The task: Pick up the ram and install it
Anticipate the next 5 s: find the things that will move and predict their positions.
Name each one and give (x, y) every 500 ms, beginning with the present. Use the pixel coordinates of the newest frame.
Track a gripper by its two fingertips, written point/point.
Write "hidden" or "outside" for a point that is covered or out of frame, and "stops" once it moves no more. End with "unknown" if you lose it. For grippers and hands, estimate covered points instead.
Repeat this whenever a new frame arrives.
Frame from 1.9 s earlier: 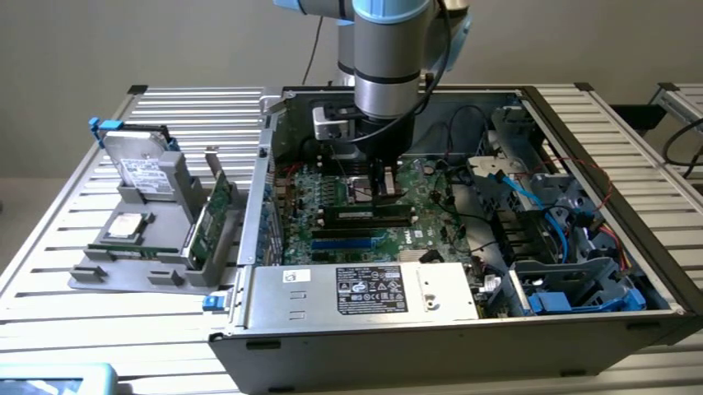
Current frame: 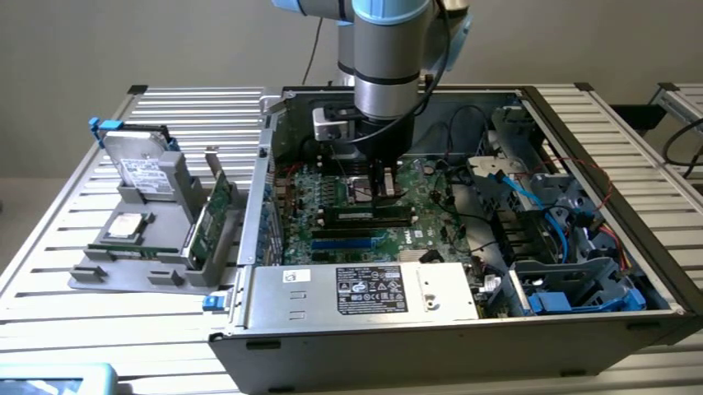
gripper: (378, 213)/(378, 215) (378, 214)/(378, 216) (378, 214)/(379, 216) (378, 214)/(378, 216) (377, 213)/(378, 218) (377, 210)/(379, 216) (380, 206)/(381, 212) (384, 202)/(386, 208) (391, 201)/(393, 207) stops

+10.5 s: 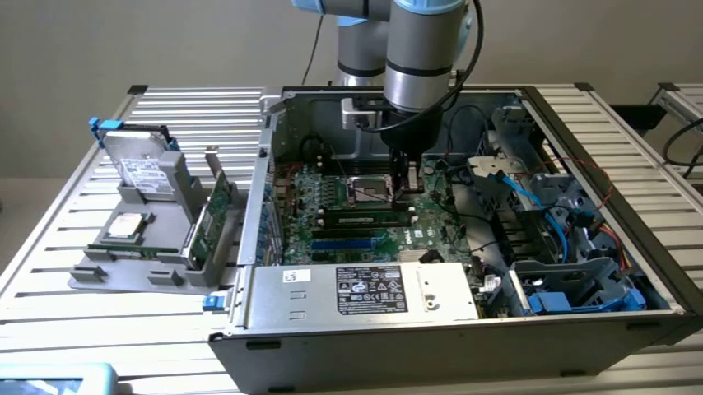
gripper: (398, 211)/(398, 211) (398, 212)/(398, 212) (398, 213)/(398, 213) (398, 213)/(398, 214) (398, 213)/(398, 213) (395, 211)/(395, 211) (391, 209)/(391, 210) (385, 209)/(385, 209) (377, 209)/(377, 209) (368, 209)/(368, 209) (361, 209)/(361, 209)

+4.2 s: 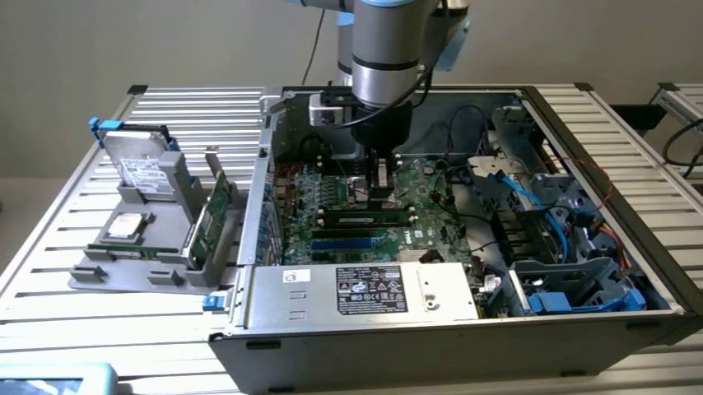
gripper: (373, 209)/(373, 209) (365, 209)/(365, 209) (359, 209)/(359, 210) (358, 211)/(358, 211) (357, 211)/(357, 211) (357, 213)/(357, 213) (357, 213)/(357, 214) (357, 214)/(357, 215) (357, 215)/(357, 215) (359, 211)/(359, 211) (364, 209)/(364, 209)

